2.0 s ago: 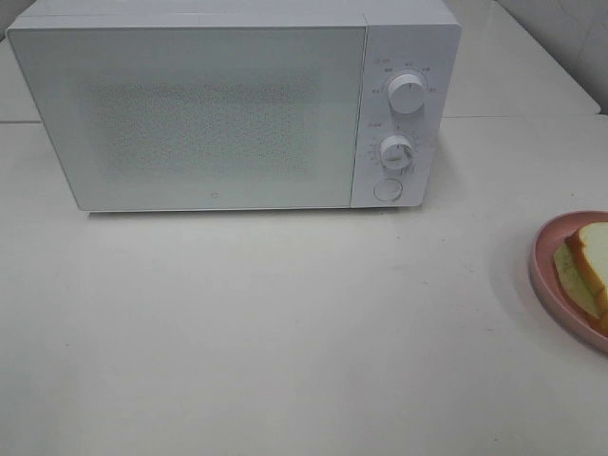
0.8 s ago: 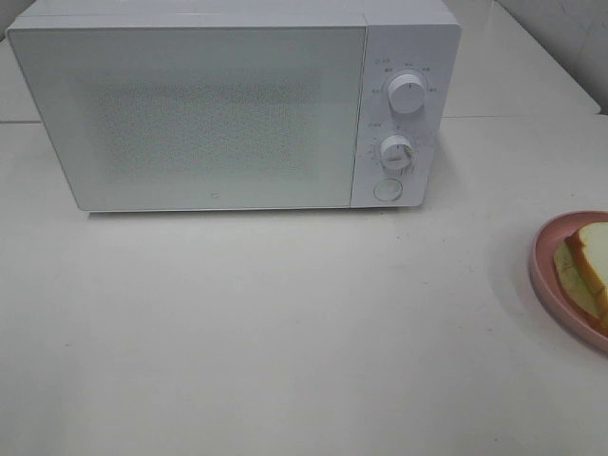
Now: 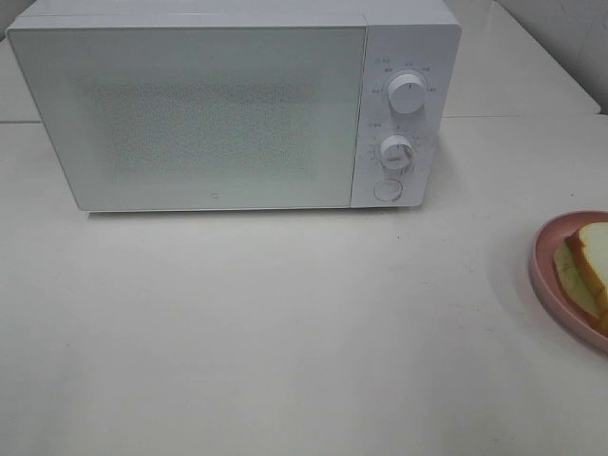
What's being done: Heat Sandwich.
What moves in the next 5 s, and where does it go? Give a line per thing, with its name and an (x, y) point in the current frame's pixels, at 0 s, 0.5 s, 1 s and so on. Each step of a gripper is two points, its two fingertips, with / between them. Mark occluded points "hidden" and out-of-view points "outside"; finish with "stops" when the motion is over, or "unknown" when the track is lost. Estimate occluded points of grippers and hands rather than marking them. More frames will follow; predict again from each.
black robot gripper: outside outside (560, 93)/(566, 104) (530, 81)/(536, 87) (456, 128)/(463, 130) (414, 180)/(421, 182) (406, 199)/(413, 201) (420, 183)/(428, 183) (436, 188)/(443, 188) (440, 211)/(440, 219) (429, 204)/(429, 212)

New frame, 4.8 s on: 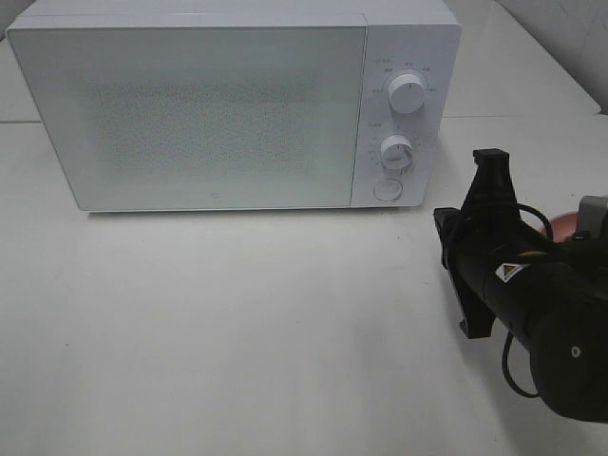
white microwave door: (207, 118) (207, 118) (207, 118) (207, 118) (207, 118) (207, 118) (207, 118) (180, 156) (136, 199) (122, 208) (109, 216)
black robot gripper: (441, 211)/(441, 219) (410, 194)/(410, 201) (389, 194)/(389, 200) (390, 187)/(390, 194) (389, 187)/(389, 193) (388, 187)/(388, 193) (387, 187)/(387, 193) (386, 187)/(386, 192) (385, 186)/(385, 192) (388, 187)/(388, 193) (392, 187)/(392, 194)

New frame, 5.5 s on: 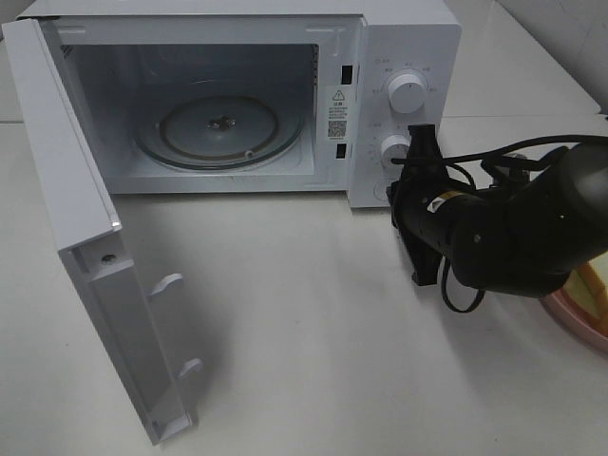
black robot gripper: (395, 188)/(395, 195) (395, 195)/(396, 202) (403, 218)/(407, 223) (461, 287)/(475, 284) (514, 308)/(543, 296) (514, 290)/(558, 273) (504, 283)/(554, 264) (499, 298)/(559, 273) (492, 316)/(565, 284) (515, 316)/(562, 291) (542, 309)/(557, 295)

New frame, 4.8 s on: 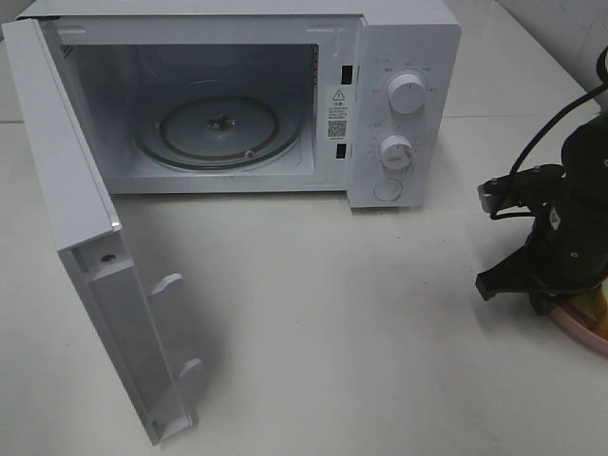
pink plate: (604, 283) (604, 283) (605, 281) (606, 277) (606, 266) (606, 264) (593, 264) (573, 268) (540, 273) (488, 270) (426, 260)
white bread sandwich: (600, 272) (600, 272) (602, 270) (605, 265) (606, 255) (605, 254) (592, 253) (575, 256) (546, 261) (496, 259) (425, 251)
black robot gripper: (541, 310)/(558, 294) (542, 308)/(555, 296) (547, 307)/(558, 296) (554, 306)/(565, 295) (561, 304)/(570, 292) (553, 307)/(563, 296) (553, 314)/(561, 302) (558, 330)/(562, 317) (547, 345)/(549, 331) (511, 346)/(513, 332) (461, 338)/(463, 325)

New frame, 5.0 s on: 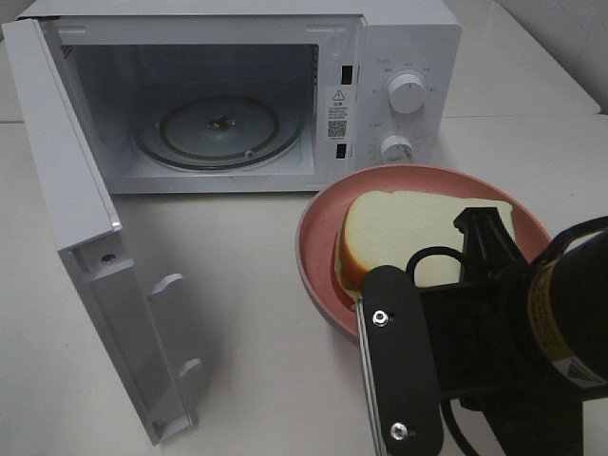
pink plate: (426, 260) (386, 255) (380, 244) (364, 253) (342, 243) (320, 232) (293, 215) (272, 200) (253, 185) (238, 169) (231, 157)
white bread sandwich: (425, 251) (382, 248) (377, 240) (362, 246) (341, 236) (320, 225) (294, 209) (274, 194) (255, 181) (241, 165) (232, 154)
black robot gripper: (461, 338)/(463, 325) (430, 331)/(431, 318) (431, 317)/(433, 303) (429, 315)/(431, 302) (403, 298)/(405, 286) (378, 281)/(379, 270) (343, 259)/(344, 248) (317, 244)/(318, 232) (291, 228)/(292, 218) (267, 210)/(268, 200) (249, 196)/(250, 187)

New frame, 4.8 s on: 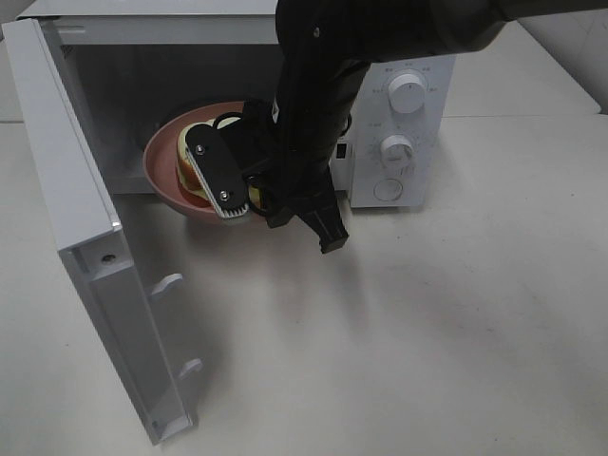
pink plate: (234, 162) (226, 150) (212, 137) (209, 129) (215, 124) (217, 118) stops
white bread sandwich: (237, 159) (226, 146) (214, 133) (212, 126) (217, 121) (219, 114) stops
black robot gripper: (256, 201)/(257, 192) (240, 188)/(241, 179) (221, 173)/(222, 164) (217, 164)/(218, 156) (221, 158)/(222, 149) (225, 151)/(226, 142) (225, 150)/(226, 140) (223, 152)/(224, 142) (220, 154)/(221, 143) (218, 157)/(224, 131) (215, 158)/(225, 123)

